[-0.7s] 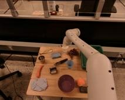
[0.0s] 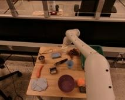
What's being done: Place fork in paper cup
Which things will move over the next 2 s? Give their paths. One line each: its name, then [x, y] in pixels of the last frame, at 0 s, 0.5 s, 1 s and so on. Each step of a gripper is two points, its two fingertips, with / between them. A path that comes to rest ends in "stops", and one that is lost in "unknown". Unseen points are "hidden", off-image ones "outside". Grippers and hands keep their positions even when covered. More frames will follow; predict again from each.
robot's right gripper: [63, 46]/[63, 45] [63, 47]/[62, 44] [65, 47]/[64, 44] [67, 50]/[65, 42] [68, 49]/[66, 44]

